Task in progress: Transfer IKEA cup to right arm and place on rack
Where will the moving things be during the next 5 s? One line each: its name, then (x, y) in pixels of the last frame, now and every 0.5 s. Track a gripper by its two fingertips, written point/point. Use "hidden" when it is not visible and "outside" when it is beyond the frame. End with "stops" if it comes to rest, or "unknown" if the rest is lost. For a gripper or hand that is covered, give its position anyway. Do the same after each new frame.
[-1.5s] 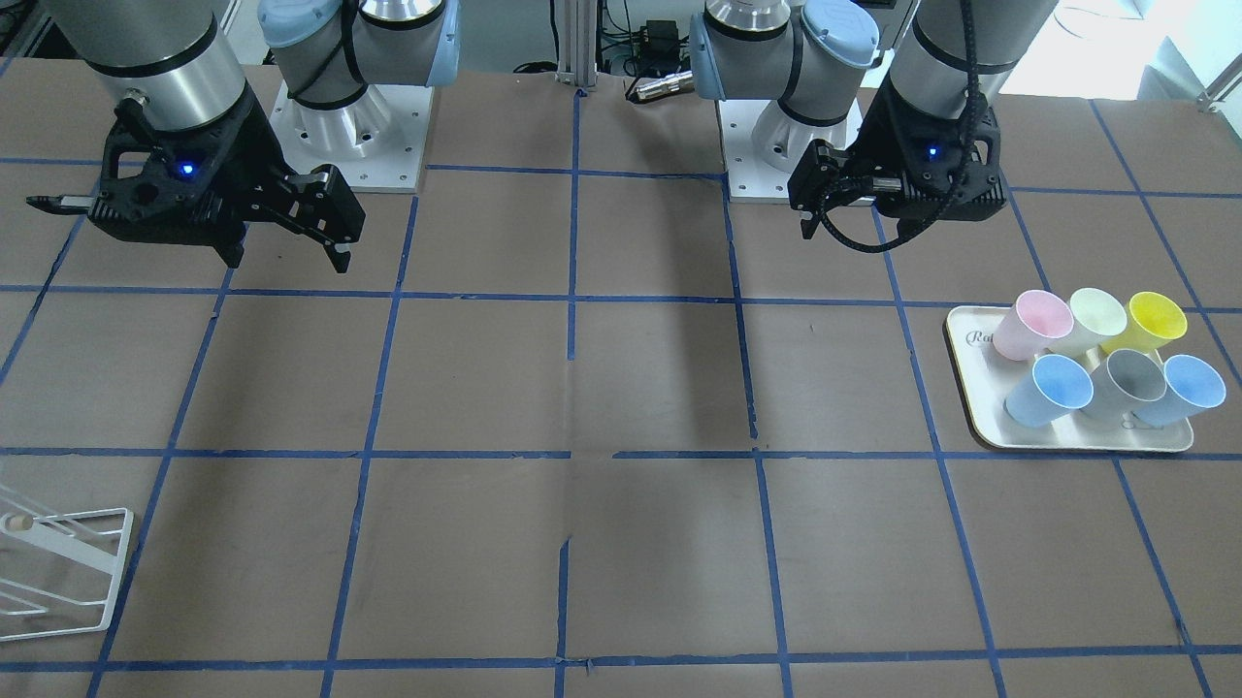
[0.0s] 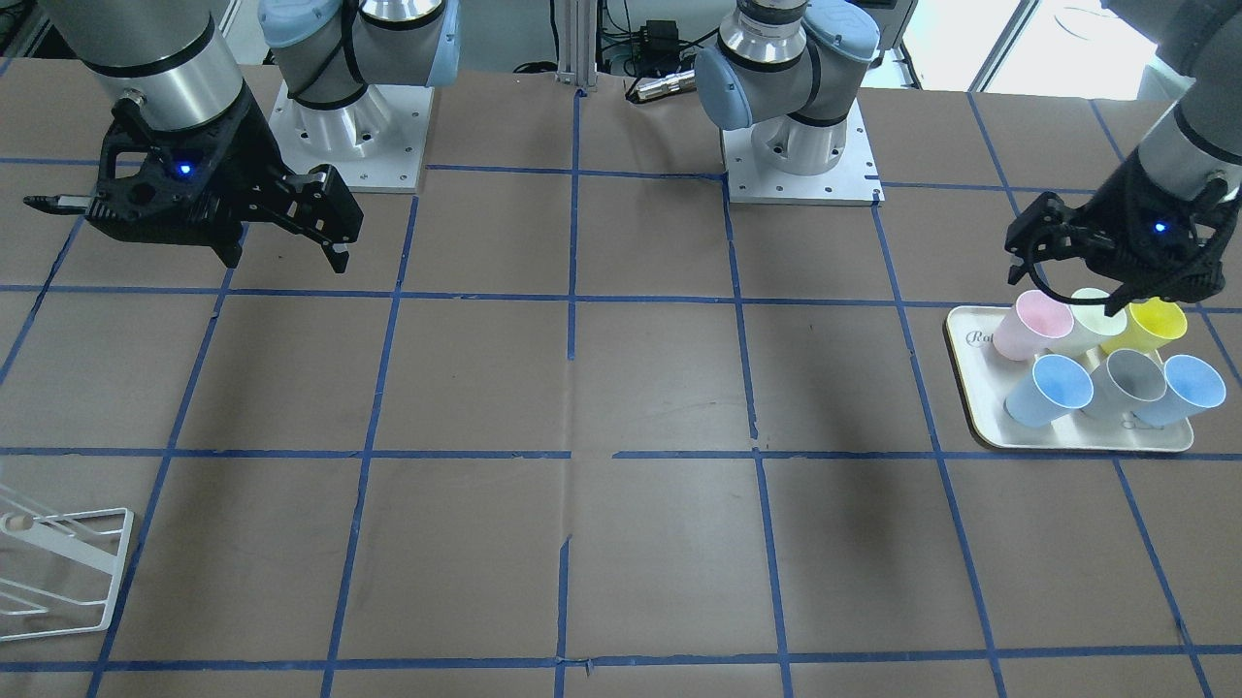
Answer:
light blue cup: (1048, 390) (1048, 390) (1048, 390) (1048, 390) (1048, 390) (1048, 390) (1048, 393) (1043, 414) (943, 400) (843, 386) (748, 345)
robot's left gripper: (1100, 308)/(1012, 280) (1160, 355)/(1078, 321) (1146, 388)/(1074, 349) (1138, 410)/(1070, 372) (1123, 418)/(1059, 380) (1106, 419)/(1055, 387) (1074, 406)/(1072, 405) (1079, 429)/(1077, 429) (1030, 422)/(1027, 421) (897, 406)/(895, 405) (763, 337)/(761, 337)

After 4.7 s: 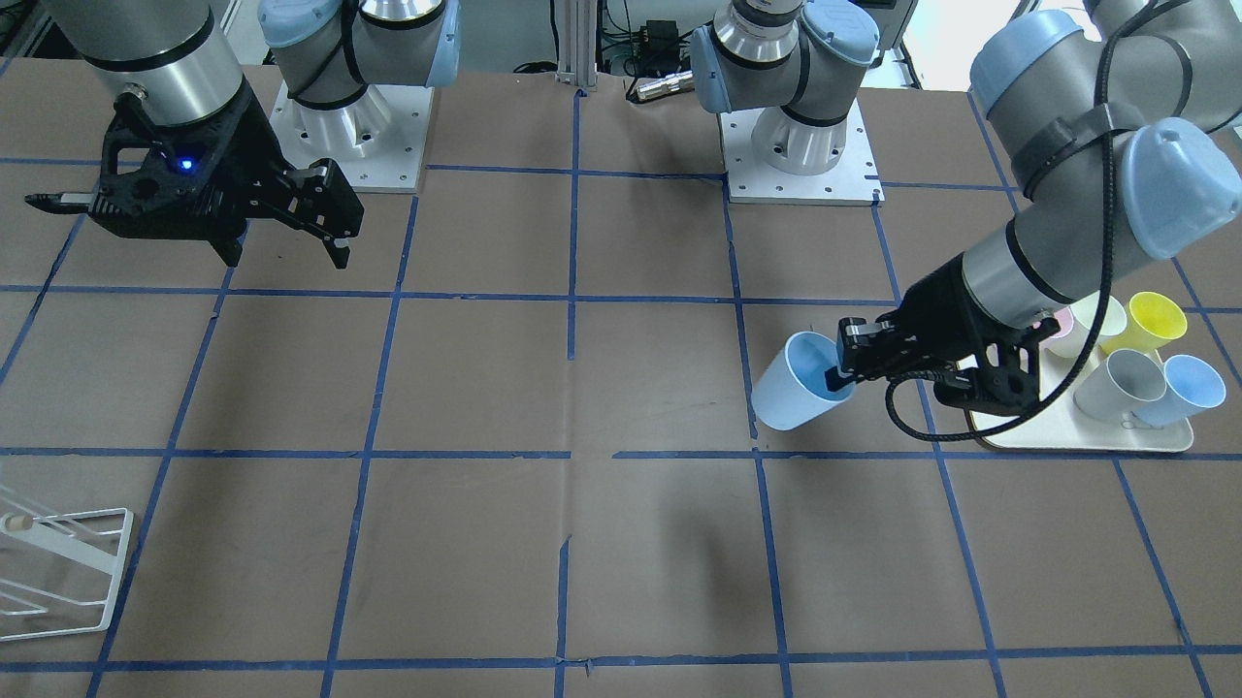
light blue cup: (800, 380) (708, 319) (616, 257) (558, 218) (534, 199) (528, 190) (524, 184) (522, 180) (518, 174) (514, 167) (511, 164)
robot's left gripper: (832, 384)/(830, 383) (718, 299)/(717, 298) (622, 243)/(621, 242) (581, 232)/(581, 232) (553, 209)/(553, 209) (549, 203)/(549, 202) (542, 194)/(542, 193) (541, 193)/(541, 192) (541, 191)/(540, 190) (537, 183)/(537, 182) (531, 177)/(530, 176)
robot's right gripper: (340, 259)/(243, 258) (335, 257)/(236, 258) (342, 253)/(240, 280) (383, 201)/(291, 261) (422, 114)/(351, 195) (419, 92)/(362, 177) (446, 94)/(407, 175) (457, 104)/(424, 189) (471, 107)/(443, 193) (483, 110)/(458, 196) (487, 110)/(463, 196)

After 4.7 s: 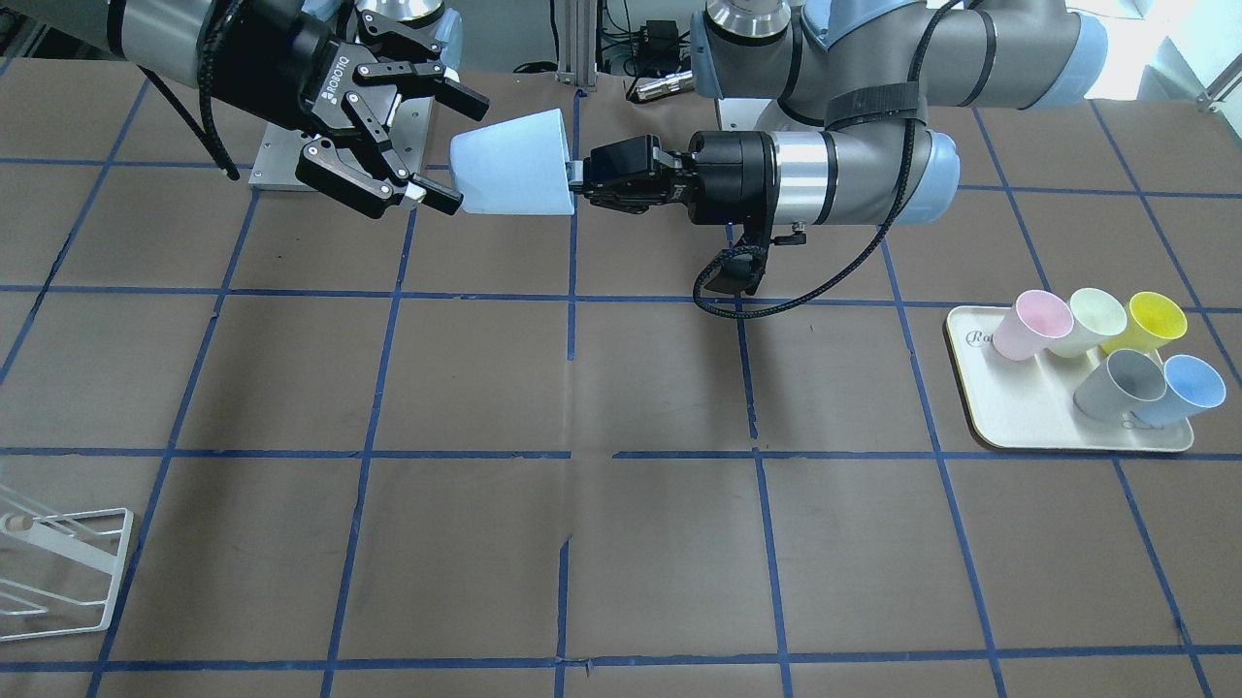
light blue cup: (512, 165) (511, 163) (510, 157) (509, 148) (511, 145) (513, 143) (499, 152) (464, 174) (339, 227) (189, 288) (40, 350)
robot's left gripper: (532, 178)/(532, 177) (530, 176)/(530, 176) (530, 176)/(529, 175) (529, 171)/(529, 170) (529, 170)/(529, 168) (538, 177)/(533, 154) (566, 189)/(561, 157) (645, 215)/(625, 198) (778, 225)/(723, 222) (914, 221)/(833, 232) (925, 239)/(839, 248)
robot's right gripper: (485, 111)/(461, 197) (489, 109)/(466, 196) (499, 109)/(479, 195) (508, 114)/(492, 195) (513, 121)/(499, 188) (514, 123)/(501, 185) (511, 124)/(498, 186) (485, 140)/(468, 203) (345, 206)/(308, 267) (183, 249)/(127, 301) (26, 305)/outside

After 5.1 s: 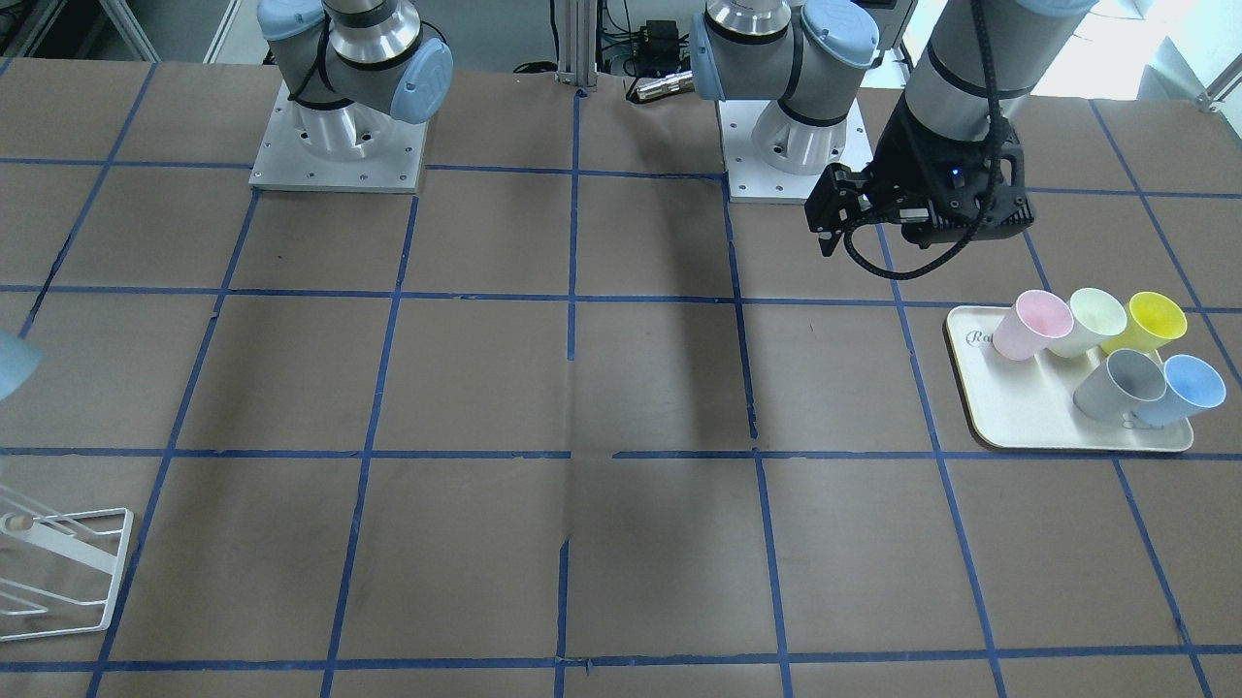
light blue cup: (0, 366) (0, 417) (0, 439) (7, 456) (22, 474) (37, 491) stops
robot's left gripper: (914, 244)/(827, 251) (887, 252)/(800, 252) stops
robot's right gripper: outside outside outside outside outside (6, 435)/outside (9, 422)/outside (69, 350)/outside (295, 284)/(196, 311) (368, 277)/(271, 287) (328, 289)/(226, 292)

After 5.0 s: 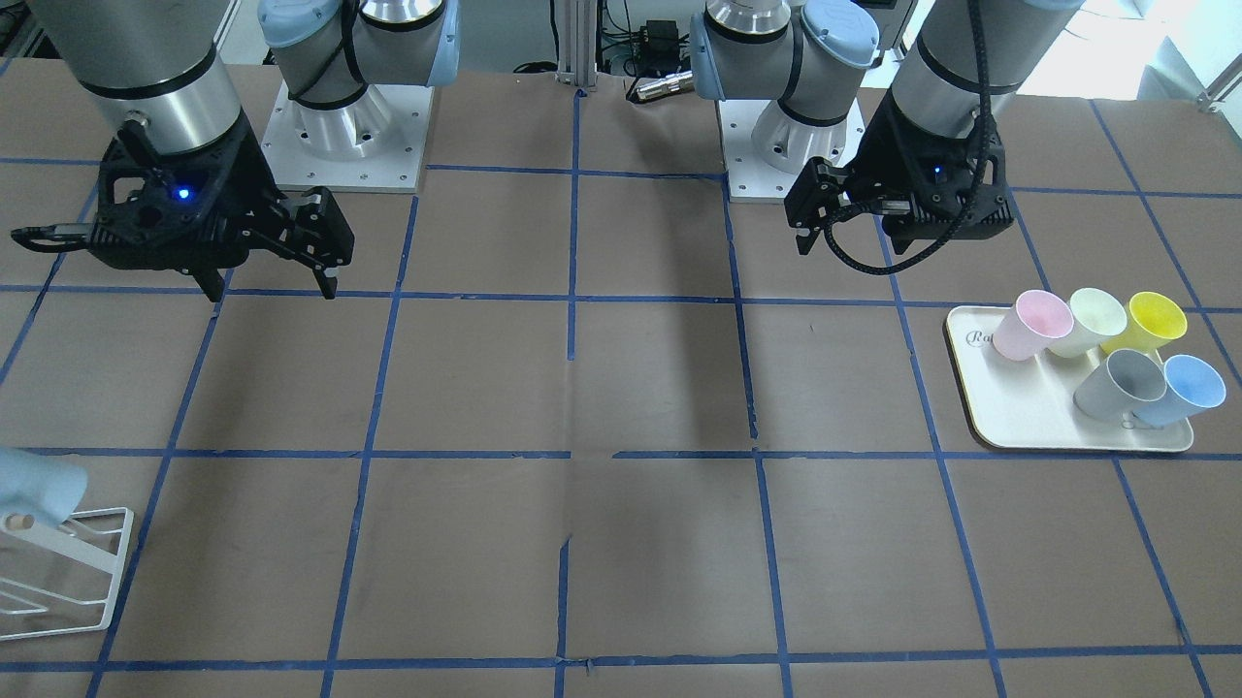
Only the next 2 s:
robot's right gripper: (328, 289)/(226, 292) (313, 303)/(212, 295) (310, 293)/(209, 284) (305, 276)/(200, 268) (311, 275)/(207, 268)

